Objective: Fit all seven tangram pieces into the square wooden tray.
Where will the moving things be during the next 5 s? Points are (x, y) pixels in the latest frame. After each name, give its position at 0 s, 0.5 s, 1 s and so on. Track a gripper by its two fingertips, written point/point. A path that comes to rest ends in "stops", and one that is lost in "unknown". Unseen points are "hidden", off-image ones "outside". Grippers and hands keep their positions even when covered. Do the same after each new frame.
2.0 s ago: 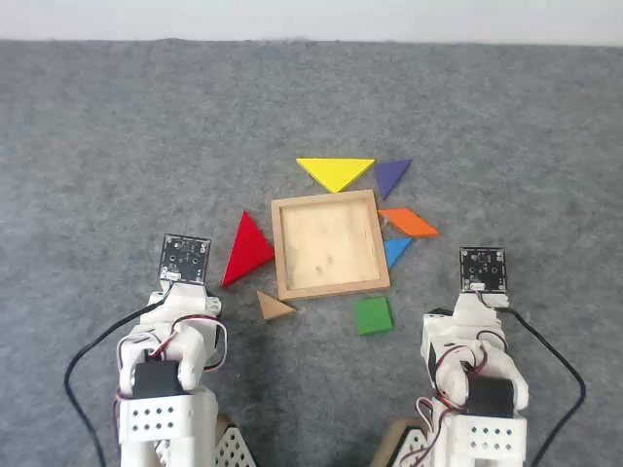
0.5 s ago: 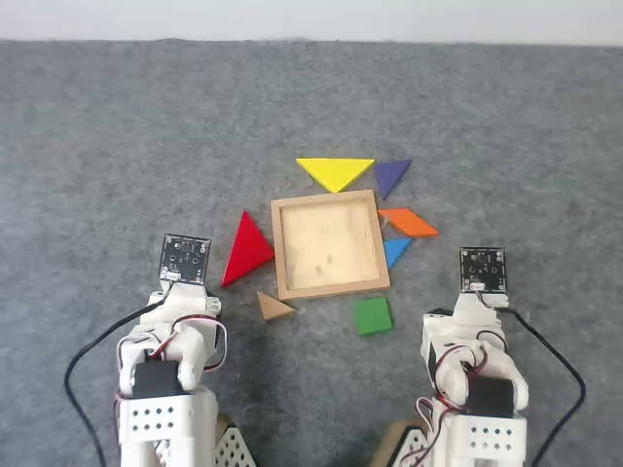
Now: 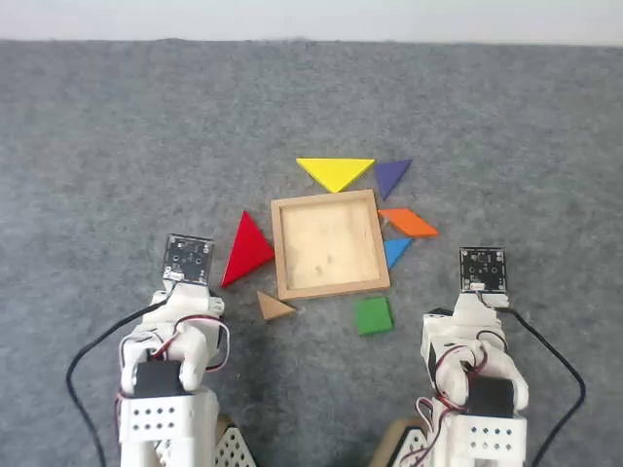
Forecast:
red triangle: (247, 251) (247, 251) (247, 251) (247, 251) (247, 251) (246, 252) (239, 258) (230, 267) (220, 276) (218, 272) (223, 262)
left gripper: (186, 297)/(194, 297) (216, 295)/(225, 298) (218, 274)/(244, 280) (219, 253)/(264, 262) (211, 241)/(261, 243) (204, 238)/(254, 229) (205, 253)/(255, 253) (193, 271)/(240, 285) (182, 290)/(225, 318) (157, 278)/(199, 306) (147, 256)/(190, 271)
right gripper: (467, 311)/(475, 311) (462, 311)/(470, 310) (454, 318)/(462, 316) (446, 325)/(453, 321) stops

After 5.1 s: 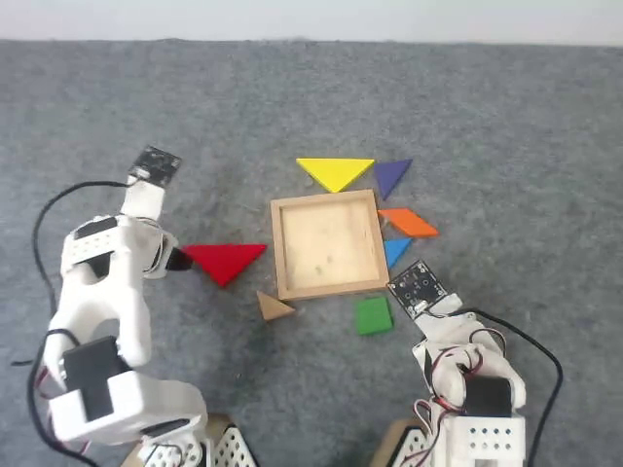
red triangle: (224, 260) (232, 257) (232, 257) (231, 258) (225, 267) (223, 269) (222, 270) (221, 271) (220, 273) (220, 276) (219, 279)
left gripper: (146, 252)/(190, 264) (156, 242)/(204, 234) (198, 265)/(250, 245) (206, 270)/(253, 249) (200, 261)/(251, 268) (189, 263)/(240, 270) (192, 276)/(244, 270) (195, 289)/(248, 269) (194, 289)/(246, 272) (194, 289)/(244, 276) (192, 289)/(242, 280)

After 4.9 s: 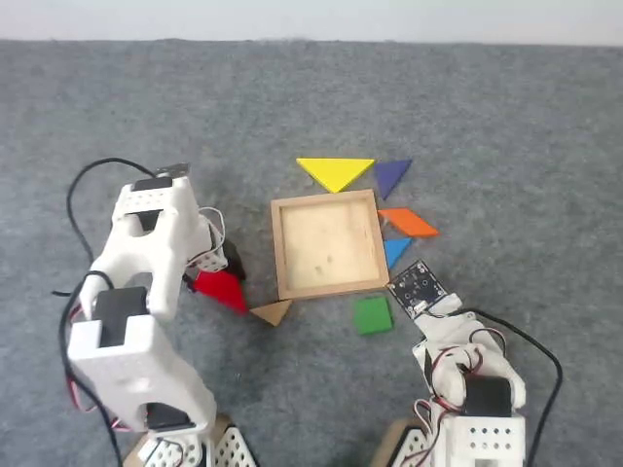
red triangle: (219, 278) (217, 280) (245, 270) (270, 250) (280, 246) (300, 249) (307, 250) (310, 253) stops
left gripper: (193, 290)/(243, 279) (188, 286)/(238, 285) (222, 258)/(258, 286) (266, 224)/(261, 273) (292, 226)/(263, 269) (314, 231)/(286, 268) (323, 230)/(294, 264) (319, 225)/(291, 263) (282, 210)/(276, 243) (237, 242)/(248, 252) (253, 248)/(265, 249)

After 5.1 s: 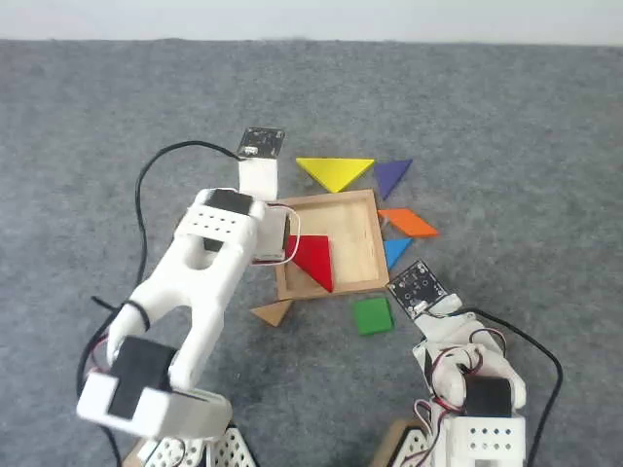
red triangle: (310, 255) (315, 252) (315, 252) (315, 252) (316, 253) (317, 253) (318, 252) (318, 252) (311, 248) (296, 239) (296, 239)
left gripper: (260, 247)/(271, 248) (271, 229)/(281, 230) (270, 231)/(280, 232) (275, 244)/(285, 245) (274, 235)/(284, 236) (277, 243)/(287, 244) (280, 243)/(289, 244) (310, 262)/(319, 265) (333, 277)/(341, 283) (313, 264)/(322, 270) (260, 269)/(269, 273)

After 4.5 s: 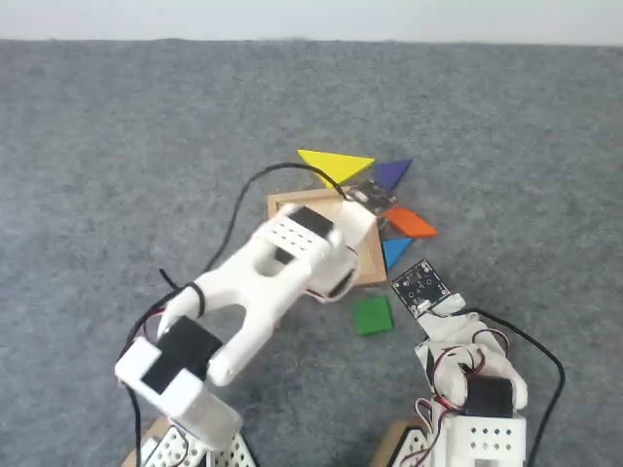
red triangle: (296, 239) (296, 239) (296, 239) (296, 239) (296, 239) (296, 239) (296, 239) (294, 242) (283, 254) (276, 269) (271, 280)
small tan triangle: (274, 311) (274, 311) (274, 311) (274, 311) (274, 311) (274, 311) (274, 311) (273, 312) (272, 318) (272, 334) (272, 347)
square wooden tray: (326, 239) (326, 239) (326, 239) (326, 239) (326, 239) (326, 239) (326, 240) (323, 243) (311, 256) (305, 269) (301, 278)
green square: (373, 316) (373, 316) (373, 316) (373, 316) (373, 316) (373, 316) (373, 316) (373, 316) (373, 318) (373, 325) (374, 330)
left gripper: (313, 264)/(322, 270) (260, 269)/(269, 273) (207, 273)/(217, 276) (165, 280)/(174, 281) (165, 291)/(174, 292) (168, 300)/(177, 301) stops
right gripper: (445, 327)/(452, 322) (439, 319)/(446, 314) (433, 311)/(441, 307) (421, 294)/(429, 291) (385, 242)/(393, 240) (368, 220)/(376, 218) (366, 218)/(375, 216) (366, 221)/(375, 219) (355, 232)/(363, 229) (344, 221)/(350, 215) (335, 201)/(339, 193)

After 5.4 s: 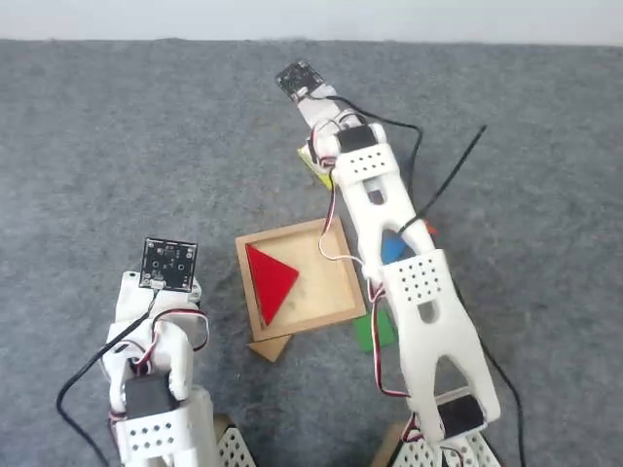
yellow triangle: (335, 167) (354, 192) (363, 198) (363, 198) (363, 198) (363, 198) (359, 198) (351, 197) (347, 196) stops
purple triangle: hidden (397, 177) hidden (406, 179) (406, 179) hidden hidden hidden hidden (415, 185) (415, 185)
right gripper: (330, 158)/(338, 153) (340, 183)/(347, 177) (348, 184)/(354, 178) (361, 182)/(368, 174) (381, 214)/(389, 191) (387, 208)/(403, 185) (382, 211)/(397, 187) (364, 216)/(378, 188) (348, 216)/(360, 186) (340, 210)/(350, 183) (327, 205)/(336, 181)

